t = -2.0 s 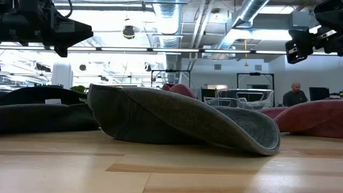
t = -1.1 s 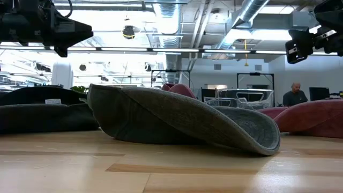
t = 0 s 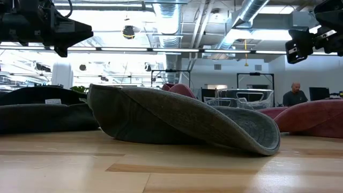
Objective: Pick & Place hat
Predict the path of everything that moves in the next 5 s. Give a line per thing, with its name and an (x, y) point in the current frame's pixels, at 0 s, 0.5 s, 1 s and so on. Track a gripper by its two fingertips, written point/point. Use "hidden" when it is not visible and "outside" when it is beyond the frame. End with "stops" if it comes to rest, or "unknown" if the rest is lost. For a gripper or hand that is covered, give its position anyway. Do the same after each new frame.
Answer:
maroon baseball cap: (318, 118) (318, 118) (318, 118) (318, 118) (318, 118) (318, 118) (318, 118) (318, 118) (318, 118) (318, 118) (309, 106)
robot's left gripper: (93, 34)/(92, 29) (93, 34)/(92, 29) (93, 34)/(92, 29) (93, 33)/(92, 29) (90, 16)/(87, 9) (104, 27)/(99, 19) (134, 28)/(130, 21) (153, 14)/(151, 6) (155, 6)/outside stops
robot's right gripper: (318, 18)/(291, 33) (318, 19)/(291, 34) outside/(294, 2) outside/(281, 1) outside/(284, 12) (283, 27)/(265, 38) (303, 49)/(277, 58) (313, 72)/(297, 74) (321, 97)/(303, 96) (314, 120)/(298, 115) (295, 111)/(294, 111)

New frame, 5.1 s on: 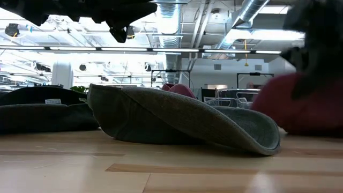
maroon baseball cap: (308, 104) (281, 33) (285, 23) (276, 35) (272, 45) (271, 49) (267, 53) (261, 53) (253, 52) (260, 49) (260, 33)
olive green baseball cap: (180, 118) (162, 114) stops
robot's left gripper: (155, 6)/outside (155, 6)/outside (156, 5)/outside (162, 7)/(159, 2) (180, 8)/(179, 6) (181, 4)/(180, 1) (180, 8)/(179, 7) (180, 10)/(179, 8) (183, 12)/(183, 10) outside outside
robot's right gripper: (290, 96)/(290, 96) outside outside outside outside outside outside outside outside outside outside

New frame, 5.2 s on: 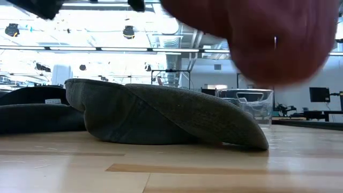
maroon baseball cap: (260, 27) (259, 6) hidden hidden (216, 9) (211, 8) (205, 7) (213, 5) (220, 7) (207, 11) (195, 13)
robot's right gripper: outside (241, 22)/(246, 24) outside outside (248, 6)/(253, 4) (237, 27)/(243, 26) outside outside (227, 11)/(232, 8) (252, 17)/(257, 11) (246, 30)/(252, 27)

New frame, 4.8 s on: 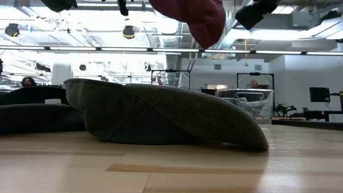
maroon baseball cap: (194, 13) (196, 11) (197, 4) (208, 2) (208, 2) (211, 3) (202, 7) (202, 6) (203, 5) (202, 5) (217, 8)
robot's right gripper: (249, 24)/(254, 19) (228, 39)/(234, 38) (199, 4)/(204, 8) outside (207, 7)/(210, 11) (227, 17)/(232, 16) (245, 1)/(245, 6) outside outside outside outside

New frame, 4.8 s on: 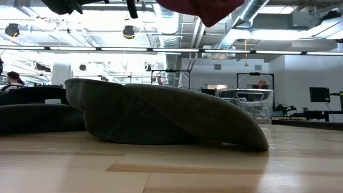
maroon baseball cap: (202, 5) (240, 13) (272, 18) (284, 17) (305, 17) hidden hidden hidden (297, 3) (253, 7) (241, 8)
robot's left gripper: outside outside (162, 18)/(162, 8) (176, 18)/(174, 7) (191, 20)/(187, 9) (207, 4)/outside (214, 12)/outside (214, 4)/outside outside outside outside

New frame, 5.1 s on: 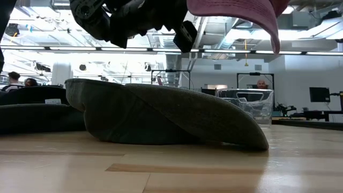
maroon baseball cap: (240, 8) (256, 6) (255, 9) (243, 15) (232, 21) (229, 44) (227, 61) (224, 77) (223, 89) (224, 92) (224, 95)
robot's left gripper: outside outside outside outside (193, 4)/outside (155, 23)/(152, 15) (130, 40)/(128, 34) (127, 35)/(124, 29) (128, 33)/(124, 27) (129, 31)/(125, 25) (130, 29)/(126, 23)
robot's right gripper: outside outside outside outside outside (227, 20)/(227, 20) (220, 43)/(220, 43) (219, 76)/(219, 76) (217, 65)/(217, 65) (214, 81)/(214, 81) (219, 81)/(219, 81)

